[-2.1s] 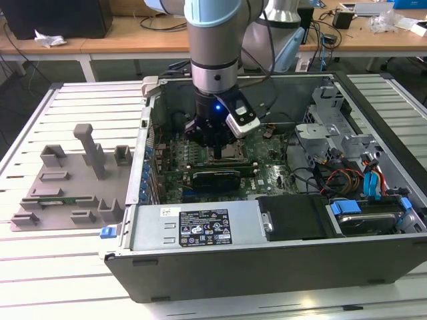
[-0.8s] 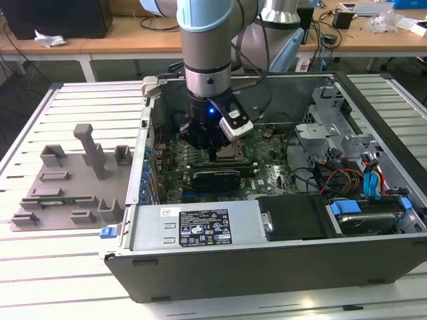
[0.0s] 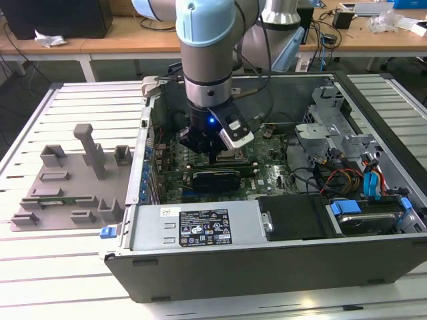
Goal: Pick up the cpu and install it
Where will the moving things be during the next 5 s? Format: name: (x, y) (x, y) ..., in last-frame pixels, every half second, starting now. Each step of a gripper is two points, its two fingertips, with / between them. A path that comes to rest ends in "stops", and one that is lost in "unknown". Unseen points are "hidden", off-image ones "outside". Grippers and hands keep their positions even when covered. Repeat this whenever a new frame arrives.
gripper: (213, 161)/(213, 161) (213, 162)/(212, 162) (211, 161)/(211, 161) (211, 161)/(210, 161) (210, 162)/(210, 162) (210, 161)/(209, 161) (210, 161)/(209, 161) (210, 158)/(209, 158) (210, 152)/(210, 152) (210, 147)/(210, 147) (210, 145)/(210, 145)

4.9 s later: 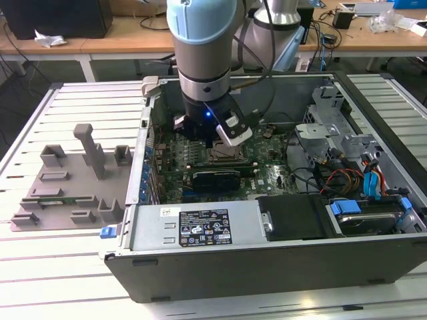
gripper: (210, 145)/(210, 145) (216, 145)/(215, 145) (222, 147)/(222, 147) (226, 149)/(226, 149) (226, 150)/(226, 150) (225, 152)/(225, 153) (223, 155)/(223, 155) (219, 157)/(219, 157) (215, 160)/(215, 160) (213, 161)/(213, 161) (212, 161)/(212, 161)

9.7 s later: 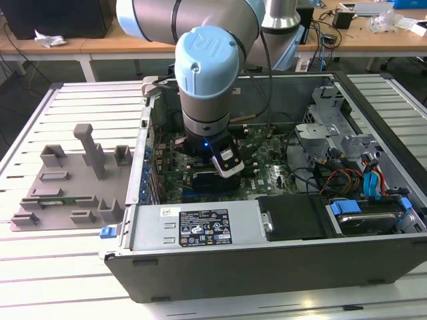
gripper: (207, 161)/(207, 161) (207, 159)/(207, 159) (208, 156)/(208, 156) (212, 158)/(212, 158) (214, 158)/(214, 158) (215, 153)/(215, 153) (218, 151)/(218, 151) (222, 149)/(222, 149) (226, 147)/(226, 147) stops

